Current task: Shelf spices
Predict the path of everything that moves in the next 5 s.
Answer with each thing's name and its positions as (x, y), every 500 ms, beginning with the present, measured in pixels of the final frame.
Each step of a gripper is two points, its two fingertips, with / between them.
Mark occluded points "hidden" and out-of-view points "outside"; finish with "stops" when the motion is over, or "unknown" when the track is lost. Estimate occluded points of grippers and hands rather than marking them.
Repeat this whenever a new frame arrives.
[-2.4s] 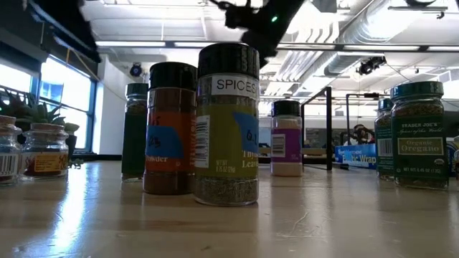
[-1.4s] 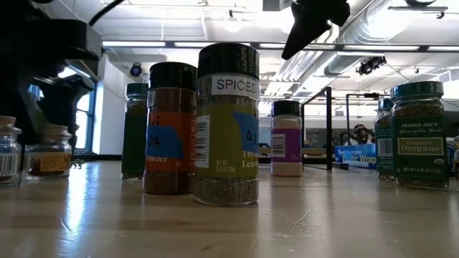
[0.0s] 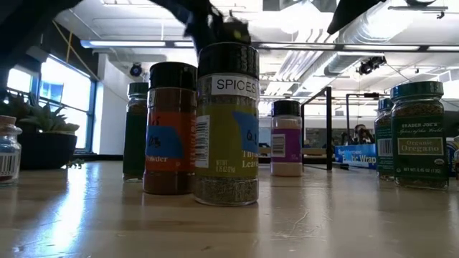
robot's left gripper: (223, 116)/(225, 116) (213, 128)/(217, 130) (213, 125)/(217, 129) (216, 109)/(221, 112) (227, 118)/(230, 119) (219, 121)/(221, 123) (226, 94)/(227, 94) (152, 45)/(150, 40) (40, 98)/(24, 85) (3, 150)/outside (25, 162)/outside
robot's right gripper: (330, 34)/(330, 34) (330, 34)/(330, 33) (330, 34)/(330, 33) (329, 33)/(329, 33) (326, 32)/(326, 32) (326, 32)/(326, 32) (327, 32)/(327, 32) (323, 28)/(323, 28) (308, 30)/(308, 29) stops

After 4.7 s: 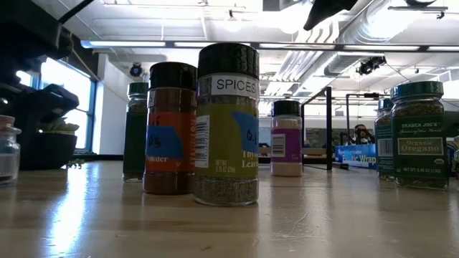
small corked jar with barcode: (1, 151) (1, 136) (101, 64) (195, 56) hidden hidden hidden hidden hidden hidden hidden
robot's left gripper: (13, 160)/outside (25, 155)/outside (118, 54)/(100, 44) (228, 80)/(230, 79) (221, 122)/(226, 123) (215, 124)/(219, 125) (213, 124)/(218, 126) (216, 119)/(221, 122) (215, 104)/(219, 105) (213, 111)/(213, 111) (214, 120)/(214, 120)
robot's right gripper: (306, 29)/(306, 29) (305, 29)/(306, 29) (306, 29)/(306, 29) (324, 22)/(324, 22) (323, 23)/(323, 23) (323, 23)/(323, 23) (323, 23)/(323, 23) (323, 23)/(323, 23) (320, 25)/(321, 25) stops

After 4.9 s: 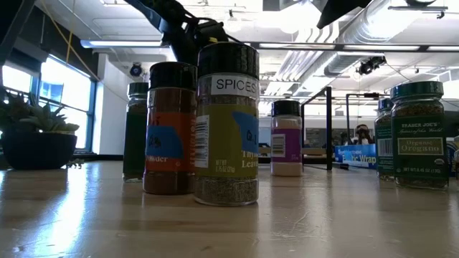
green oregano jar: (420, 136) (420, 136) (420, 136) (420, 136) (420, 136) (420, 136) (420, 136) (420, 136) (420, 136) (413, 137) (402, 137)
robot's left gripper: (213, 120)/(213, 120) (215, 119)/(215, 119) (215, 113)/(215, 113) (215, 122)/(215, 122) (218, 120)/(218, 120) (218, 60)/(218, 60) (165, 38)/(165, 38) (132, 10)/(132, 10) outside stops
robot's right gripper: (319, 28)/(319, 28) (320, 28)/(320, 28) (320, 29)/(321, 29) (320, 29)/(321, 29) (321, 30)/(321, 30) (342, 14)/(342, 14) outside outside outside outside/(455, 147) outside/(448, 142)

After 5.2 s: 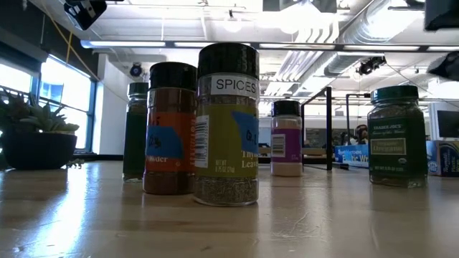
robot's right gripper: outside outside (255, 26)/(258, 31) (212, 96)/(218, 98) (204, 117)/(212, 118) (204, 124)/(213, 124) (206, 126)/(217, 126) (203, 115)/(214, 115) (235, 125)/(241, 124) (222, 133)/(226, 133) (220, 129)/(225, 129)

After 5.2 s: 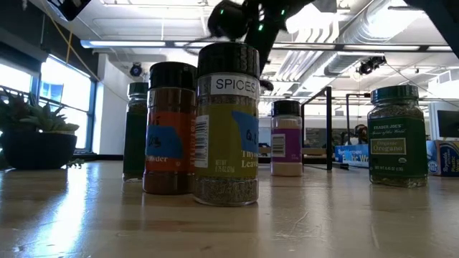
robot's left gripper: outside outside outside outside outside outside (149, 34)/(149, 34) (160, 48)/(160, 48) stops
robot's right gripper: (226, 116)/(230, 116) (208, 56)/(209, 58) (202, 92)/(208, 97) (202, 119)/(208, 121) (206, 113)/(211, 116) (228, 61)/(233, 66) (234, 97)/(238, 101) (235, 109)/(239, 112) (236, 113)/(239, 116) stops

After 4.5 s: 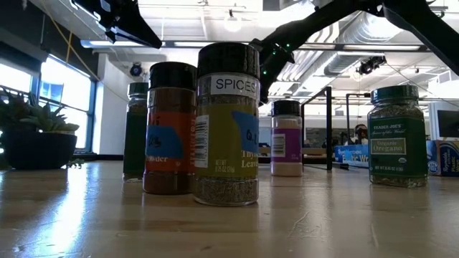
robot's right gripper: (236, 114)/(239, 117) (236, 115)/(239, 117) (235, 113)/(238, 116) (234, 112)/(234, 113) (234, 112)/(232, 112) (234, 108)/(232, 108) (253, 94)/(250, 100) (242, 131)/(242, 132) (241, 132)/(242, 132) (245, 133)/(246, 133) (248, 132)/(251, 131)

